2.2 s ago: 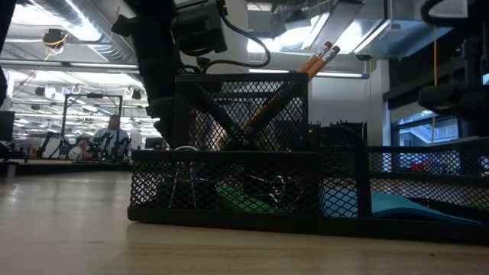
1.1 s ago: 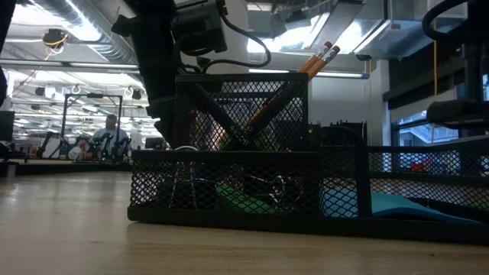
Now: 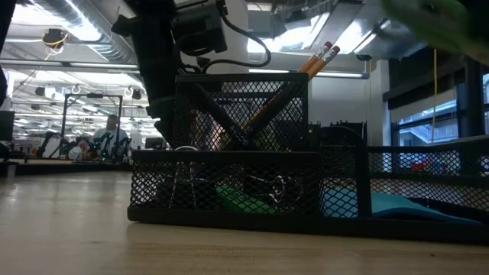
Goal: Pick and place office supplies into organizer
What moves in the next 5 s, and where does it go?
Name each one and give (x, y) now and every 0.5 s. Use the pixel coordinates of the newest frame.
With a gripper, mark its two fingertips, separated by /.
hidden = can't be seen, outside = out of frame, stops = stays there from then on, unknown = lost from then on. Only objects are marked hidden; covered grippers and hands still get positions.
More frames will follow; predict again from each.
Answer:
green-handled scissors: (457, 35) hidden hidden (227, 11) (226, 31) (225, 57) (226, 81) (229, 89) stops
black mesh desk organizer: (307, 170) (307, 170) (307, 170) (307, 170) (310, 170) (315, 170) stops
left gripper: (182, 155)/(177, 151) (181, 156)/(176, 152) (137, 167)/(137, 163) (96, 180)/(99, 177) (89, 183)/(93, 180) (89, 183)/(93, 180) (89, 183)/(93, 180) (111, 150)/(112, 147) (145, 85)/(143, 79) (146, 56)/(146, 47) (141, 63)/(141, 57)
right gripper: (445, 27)/(454, 21) outside outside (212, 2)/(216, 11) (218, 17)/(223, 29) (226, 36)/(231, 51) (232, 45)/(239, 64) (234, 25)/(244, 49) outside (358, 19)/(355, 37) (382, 45)/(377, 60)

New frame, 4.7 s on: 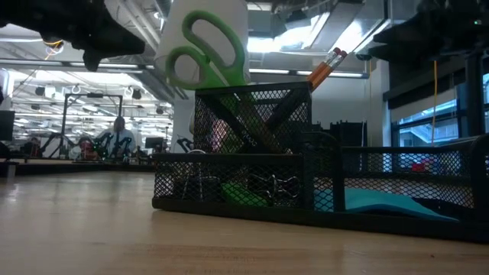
left gripper: (144, 51)/(144, 44) (139, 72)/(138, 66) (135, 85)/(135, 79) (133, 96)/(133, 91) (133, 96)/(133, 91) (133, 96)/(133, 91) (133, 96)/(133, 91) (133, 96)/(133, 91) (132, 96)/(131, 88) (128, 97)/(123, 78) (123, 99)/(115, 68)
right gripper: (374, 37)/(368, 51) (388, 50)/(383, 65) (384, 61)/(380, 74) (376, 72)/(374, 82) stops

